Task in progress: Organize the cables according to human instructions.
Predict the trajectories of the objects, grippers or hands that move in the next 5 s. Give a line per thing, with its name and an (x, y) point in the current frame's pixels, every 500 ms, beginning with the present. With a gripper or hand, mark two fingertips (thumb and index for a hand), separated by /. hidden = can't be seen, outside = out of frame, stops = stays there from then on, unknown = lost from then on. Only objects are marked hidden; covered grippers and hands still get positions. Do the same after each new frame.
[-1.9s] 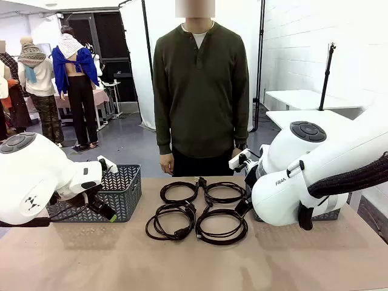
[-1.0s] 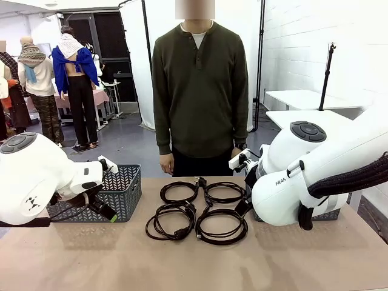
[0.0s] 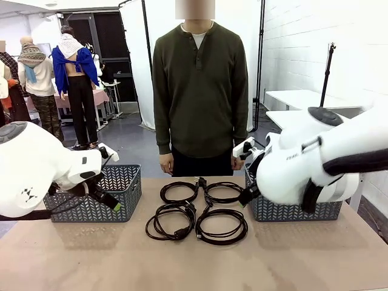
hand on the left: (172, 170)/(172, 175) (171, 170)/(172, 175) (171, 170)/(172, 175) (172, 171)/(172, 175) (175, 171)/(176, 176) (181, 169)/(181, 173) (187, 168)/(187, 172) (181, 168)/(181, 172) (172, 168)/(173, 172) stops
hand on the right: (233, 166)/(234, 170) (232, 166)/(234, 170) (232, 166)/(234, 170) (239, 164)/(242, 169) (260, 159)/(270, 161) (267, 160)/(281, 160) stops
robot's left gripper: (117, 207)/(99, 195) (105, 196)/(92, 183) (85, 187)/(74, 174) (82, 185)/(71, 171) stops
robot's right gripper: (260, 191)/(241, 204) (276, 173)/(261, 186) (277, 169)/(265, 181) (275, 170)/(264, 182) (277, 169)/(265, 182) (277, 169)/(265, 182) (277, 170)/(265, 182) (277, 170)/(265, 182) (277, 170)/(264, 182) (260, 171)/(240, 179) (248, 180)/(225, 184)

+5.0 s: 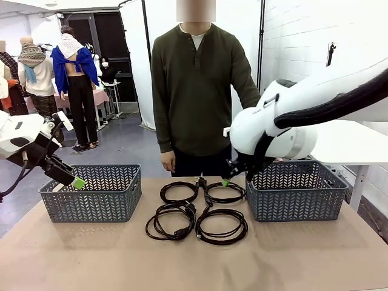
robot's right gripper: (248, 180)/(225, 184) (238, 188)/(215, 192) (240, 186)/(217, 189) (240, 186)/(217, 190) (237, 189)/(213, 192) (235, 200)/(207, 201) (231, 210)/(204, 209) (224, 215)/(198, 211) (221, 218)/(195, 214) stops

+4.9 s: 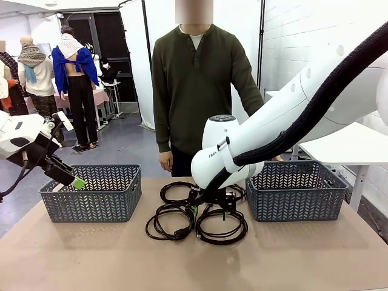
coiled black cable: (221, 226) (221, 226) (221, 226) (221, 226) (221, 226) (221, 226) (224, 226) (224, 226) (226, 226) (229, 226) (228, 217)
robot's right gripper: (223, 219)/(197, 214) (223, 223)/(197, 218) (222, 223)/(197, 219) (223, 225)/(197, 222) (221, 225)/(196, 223) (222, 224)/(196, 222) (225, 225)/(199, 223) (224, 226)/(200, 223) (218, 228)/(204, 227) (208, 231)/(205, 231) (207, 218)/(207, 218)

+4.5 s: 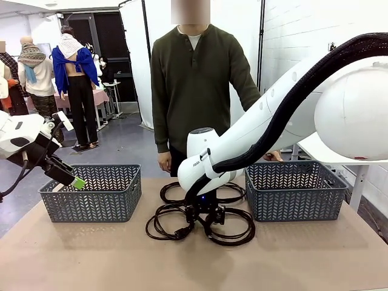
coiled black cable: (229, 226) (228, 217) (227, 209) (227, 203) (226, 203) (226, 203) (238, 186) (253, 165) (267, 144) (271, 141) (272, 141)
hand on the right: (270, 159)/(283, 161) (270, 159)/(283, 161) (270, 159)/(283, 161) (267, 160)/(278, 162) (251, 161)/(258, 164) (235, 163)/(238, 167) (232, 163)/(234, 167) stops
robot's right gripper: (208, 231)/(205, 231) (207, 218)/(207, 218) (210, 203)/(210, 203) (210, 199)/(210, 199) (210, 199)/(210, 199) (210, 199)/(210, 199) (212, 179)/(212, 179) (229, 159)/(229, 159) (256, 140)/(256, 140) (265, 140)/(265, 140) (263, 140)/(263, 140)

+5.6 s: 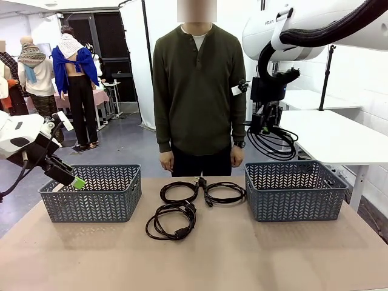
coiled black cable: (273, 142) (287, 147) (290, 153) (290, 157) (290, 194) (290, 204) stops
robot's right gripper: (265, 140)/(265, 140) (285, 148)/(285, 148) (291, 156)/(291, 156) (290, 159)/(290, 159) (290, 158)/(289, 162) (292, 151)/(290, 159) (293, 150)/(290, 157) (292, 150)/(289, 157) (289, 153)/(285, 161) stops

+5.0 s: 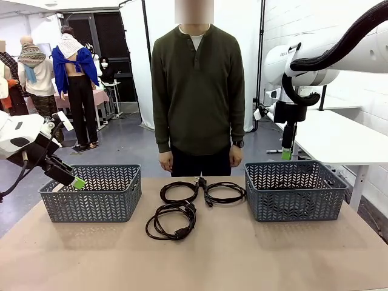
hand on the left: (171, 168)/(172, 172) (172, 168)/(172, 172) (172, 168)/(172, 172) (172, 168)/(172, 172) (175, 168)/(175, 172) (179, 167)/(180, 172) (184, 166)/(184, 170) (187, 165)/(187, 169) (183, 166)/(183, 170) (177, 169)/(177, 173) (173, 170)/(174, 174)
hand on the right: (231, 163)/(232, 167) (232, 162)/(233, 167) (232, 163)/(233, 167) (232, 163)/(233, 167) (246, 159)/(253, 163) (262, 157)/(274, 159) (267, 159)/(280, 160) (270, 160)/(284, 161) stops
robot's right gripper: (289, 151)/(286, 159) (284, 146)/(279, 153) (274, 157)/(265, 167) (260, 166)/(250, 183) (259, 168)/(248, 184) (259, 167)/(248, 184) (259, 167)/(248, 184) (259, 167)/(248, 184) (259, 167)/(248, 184) (250, 165)/(236, 179) (232, 160)/(215, 171)

